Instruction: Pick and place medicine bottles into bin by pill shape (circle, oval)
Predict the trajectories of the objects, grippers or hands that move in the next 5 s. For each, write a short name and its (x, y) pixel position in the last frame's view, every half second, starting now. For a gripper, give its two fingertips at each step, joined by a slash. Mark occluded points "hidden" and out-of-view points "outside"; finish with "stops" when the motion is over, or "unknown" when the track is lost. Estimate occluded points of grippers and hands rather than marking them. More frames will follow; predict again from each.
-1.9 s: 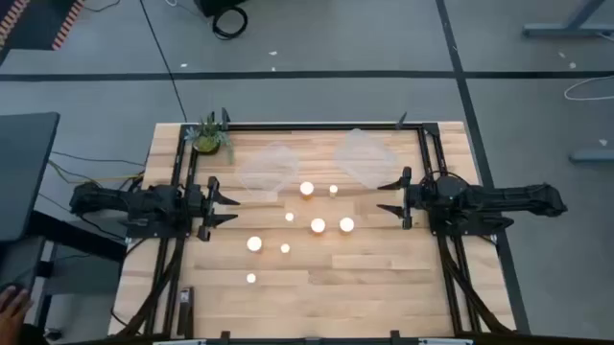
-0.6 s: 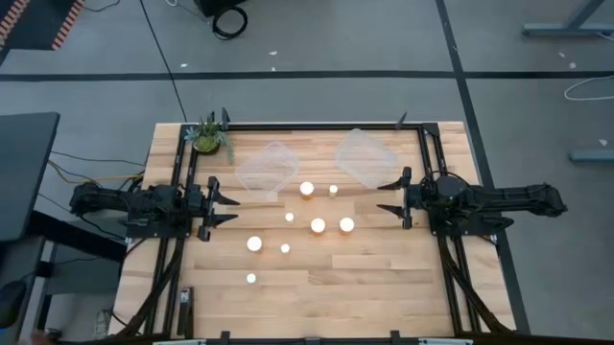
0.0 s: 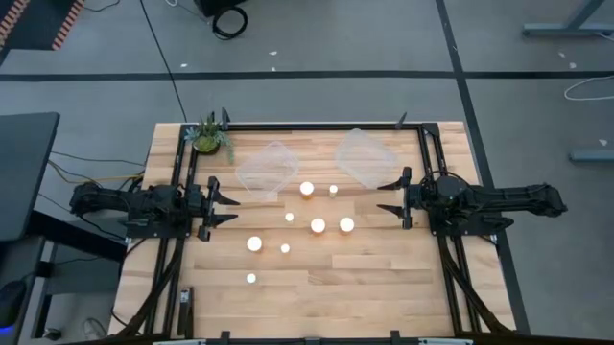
robot's left gripper: (241, 204)/(239, 216) (240, 204)/(238, 215) (238, 193)/(236, 204) (240, 195)/(239, 206) (246, 199)/(246, 210) (246, 191)/(247, 201) (245, 190)/(247, 201) (247, 200)/(247, 210) stops

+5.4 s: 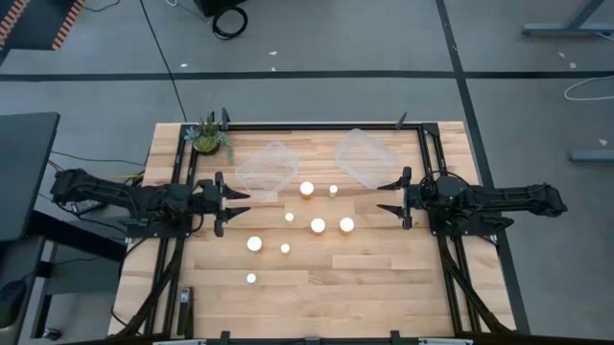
robot's left gripper: (251, 197)/(252, 208) (250, 191)/(251, 203) (244, 188)/(245, 200) (240, 185)/(240, 198) (251, 189)/(252, 201) (264, 188)/(266, 199) (276, 192)/(278, 202) (289, 196)/(292, 206) (290, 207)/(294, 216) (290, 207)/(294, 219) (293, 205)/(299, 219)

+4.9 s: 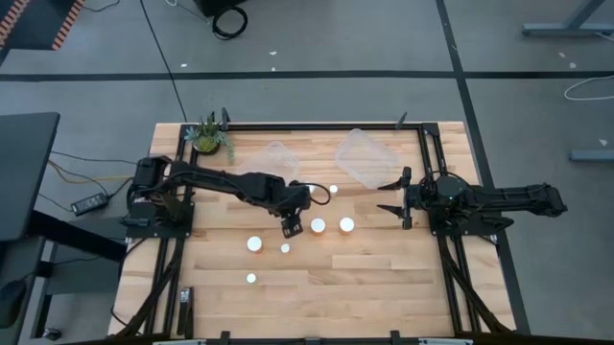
robot's left gripper: (291, 206)/(297, 220) (292, 208)/(297, 223) (290, 209)/(295, 223) (290, 212)/(293, 224) (289, 216)/(292, 226) (290, 217)/(291, 223) (290, 199)/(293, 206) (284, 173)/(287, 179) (277, 160)/(281, 165) stops

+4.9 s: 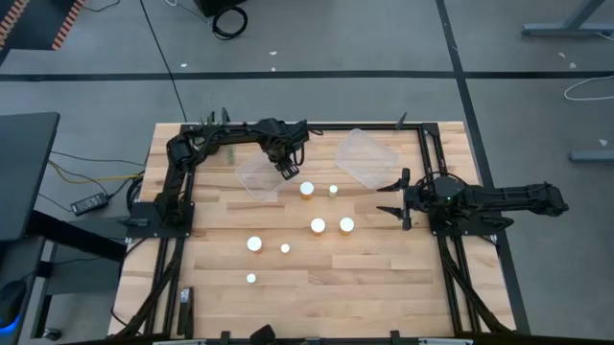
robot's left gripper: (279, 161)/(282, 166) (278, 159)/(284, 168) (277, 158)/(284, 168) (281, 156)/(288, 166) (282, 151)/(289, 162) (290, 152)/(298, 163) (310, 161)/(317, 172) (330, 178)/(335, 190) (333, 178)/(337, 193) (332, 181)/(336, 197) (332, 184)/(334, 196)

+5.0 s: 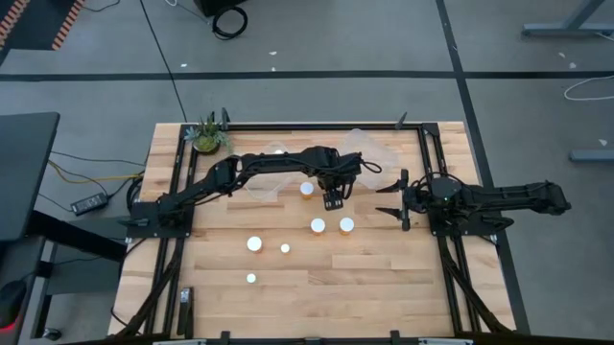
robot's left gripper: (332, 184)/(334, 196) (332, 186)/(333, 193) (329, 182)/(331, 190) (319, 172)/(321, 179) (298, 164)/(300, 171) (296, 162)/(298, 170) (296, 162)/(298, 169) (287, 161)/(289, 169) (284, 165)/(287, 172) (277, 168)/(281, 174) (279, 167)/(283, 174)

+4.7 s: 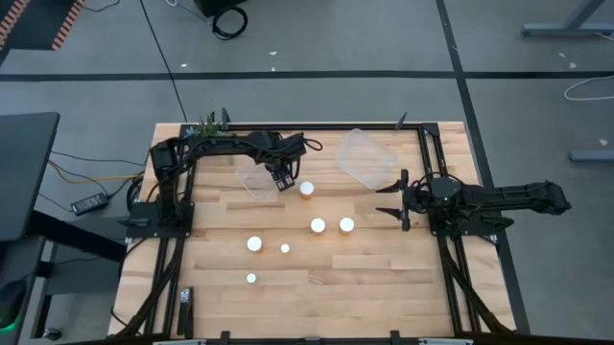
robot's left gripper: (279, 167)/(282, 174) (279, 167)/(283, 174) (278, 165)/(283, 174) (282, 160)/(288, 170) (288, 203)/(292, 213) (282, 245)/(286, 256) (261, 278)/(266, 291) (240, 282)/(248, 295) (239, 282)/(248, 295) (247, 277)/(254, 289) (250, 277)/(255, 287)

